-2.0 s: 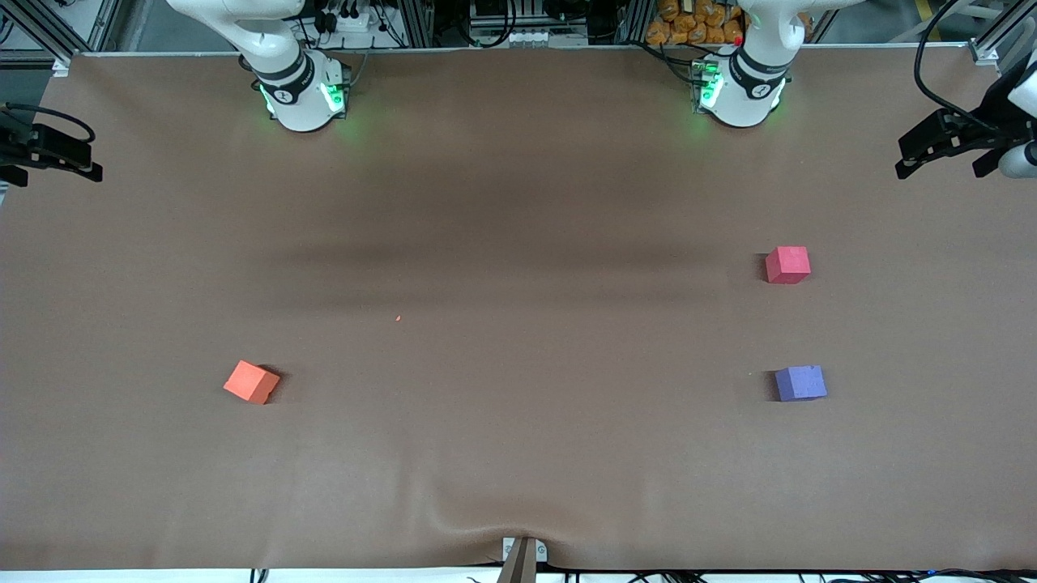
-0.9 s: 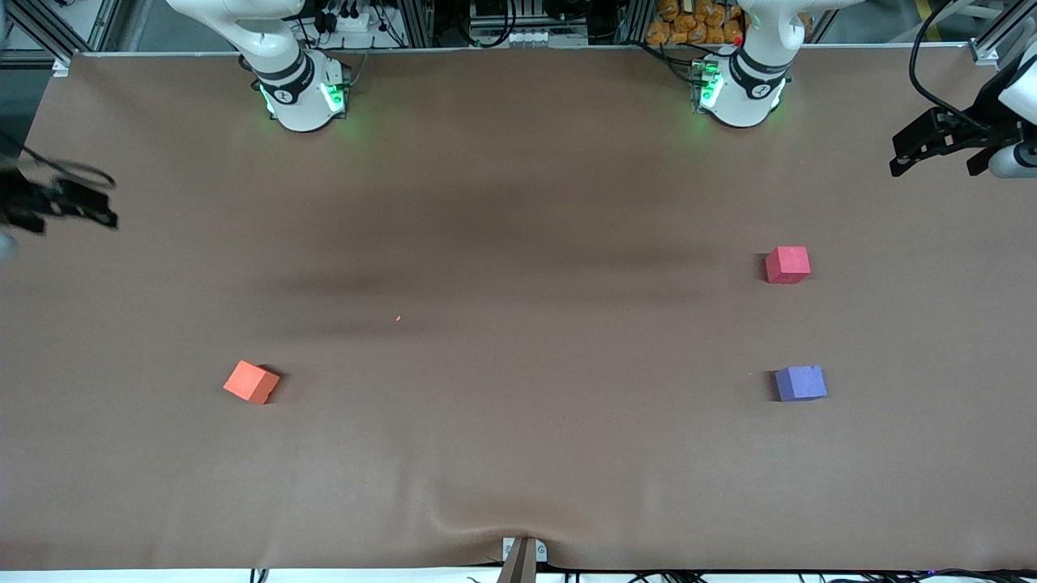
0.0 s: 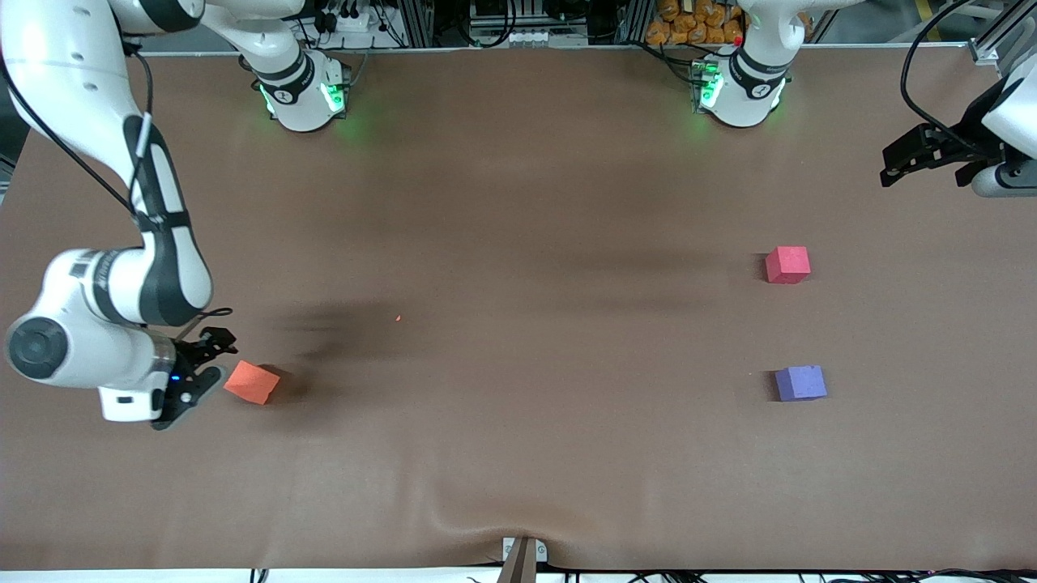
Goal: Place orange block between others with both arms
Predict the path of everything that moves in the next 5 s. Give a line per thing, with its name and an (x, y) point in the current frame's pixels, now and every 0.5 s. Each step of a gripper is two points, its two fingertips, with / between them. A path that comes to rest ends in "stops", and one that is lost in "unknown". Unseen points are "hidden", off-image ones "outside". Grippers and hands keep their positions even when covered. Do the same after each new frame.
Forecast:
orange block: (251, 382) (251, 382) (251, 382) (251, 382) (251, 382) (268, 391) (326, 394) (459, 339) (547, 296) (572, 281) (580, 293)
robot's right gripper: (194, 385)/(231, 350) (225, 388)/(257, 354) (226, 396)/(256, 360) (230, 399)/(258, 362) (234, 400)/(261, 363) (240, 397)/(257, 373) (310, 401)/(330, 382) (448, 335)/(472, 329) (536, 288)/(559, 289) (559, 278)/(583, 278) (553, 287)/(590, 287)

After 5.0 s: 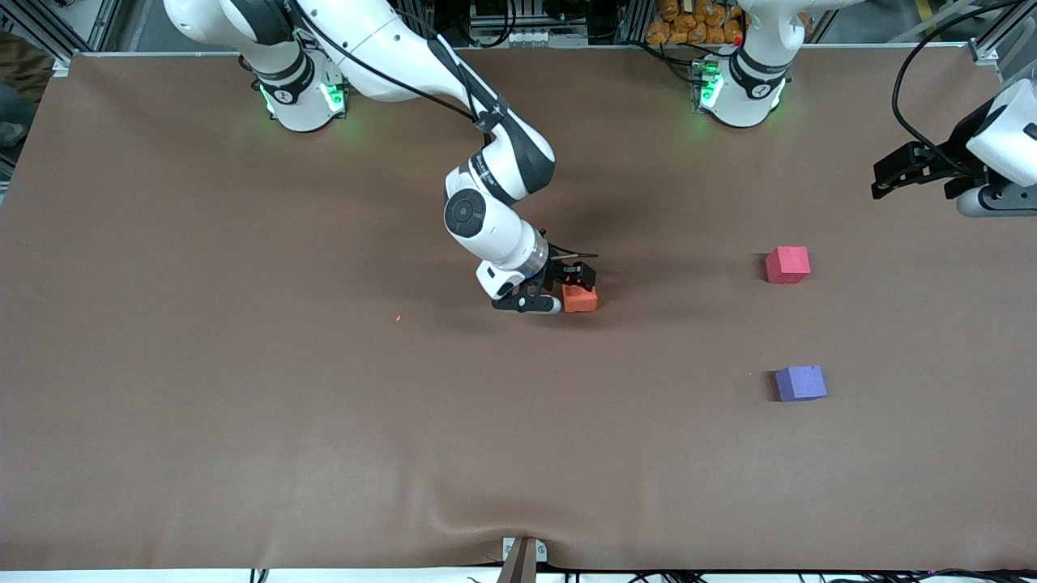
orange block: (580, 293) (580, 293) (580, 293) (580, 293) (580, 293) (580, 293) hidden hidden (585, 293) hidden (734, 296)
robot's left gripper: (877, 194)/(943, 192) (865, 202)/(931, 201) (765, 234)/(825, 228) (670, 254)/(723, 240) (603, 277)/(648, 258) (583, 291)/(625, 274) (571, 295)/(614, 285) (561, 302)/(603, 292) (559, 302)/(598, 291) (569, 307)/(595, 300) (666, 310)/(694, 302)
robot's right gripper: (553, 287)/(590, 287) (500, 290)/(545, 289) (351, 265)/(405, 267) (184, 223)/(243, 220) (82, 199)/(145, 195) (48, 190)/(114, 184) (35, 203)/(105, 199) (55, 207)/(121, 204) (59, 194)/(125, 190) stops

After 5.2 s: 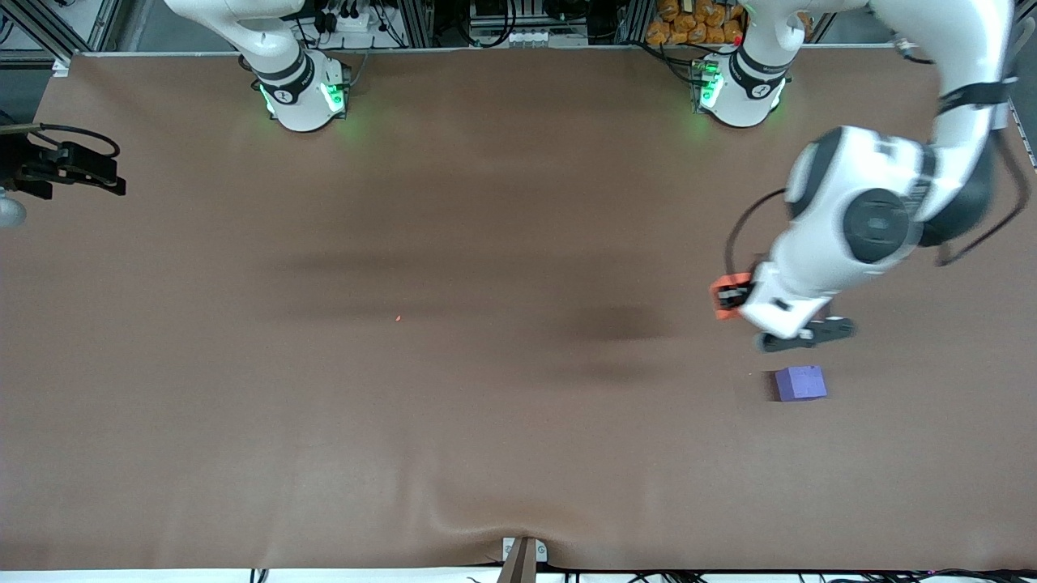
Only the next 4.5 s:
orange block: (734, 296) (811, 292) (798, 303) (797, 314) stops
robot's left gripper: (727, 304)/(757, 298) (802, 299)/(831, 296) (790, 308)/(816, 306) (800, 325)/(825, 323) (789, 326)/(813, 324) (784, 326)/(814, 323) (801, 340)/(847, 337) (881, 308)/(944, 301) (925, 234)/(1000, 225) (935, 190)/(1009, 179)

